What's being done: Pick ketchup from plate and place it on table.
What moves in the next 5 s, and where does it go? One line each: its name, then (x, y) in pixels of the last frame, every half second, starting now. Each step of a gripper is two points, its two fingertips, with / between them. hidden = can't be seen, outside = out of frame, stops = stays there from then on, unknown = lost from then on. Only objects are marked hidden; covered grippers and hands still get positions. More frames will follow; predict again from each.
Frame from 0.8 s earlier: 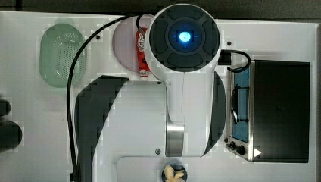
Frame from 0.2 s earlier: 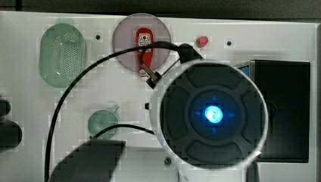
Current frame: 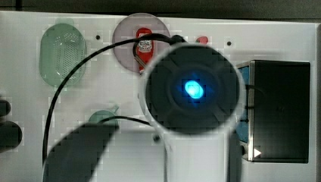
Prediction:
red ketchup bottle: (144, 52) hidden hidden hidden hidden (142, 49) (145, 46) (146, 45) hidden hidden (186, 94)
gripper: (183, 108)/(156, 82) (164, 87)/(140, 71) (162, 79)/(140, 73) (164, 59)/(142, 57) (157, 56)/(137, 55) (154, 55)/(138, 54) (153, 52)/(139, 51) (161, 48)/(145, 46) (177, 44)/(157, 38) (195, 76)/(175, 68) (196, 106)/(180, 98)

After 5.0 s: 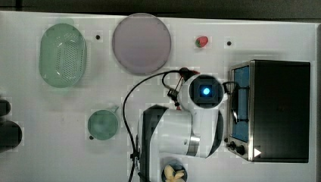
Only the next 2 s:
red ketchup bottle: (186, 94) (173, 104) (168, 103) stops
gripper: (195, 108)/(179, 100) (180, 115)/(166, 107) (178, 114)/(160, 103) (181, 108)/(162, 95) (187, 92)/(165, 71)

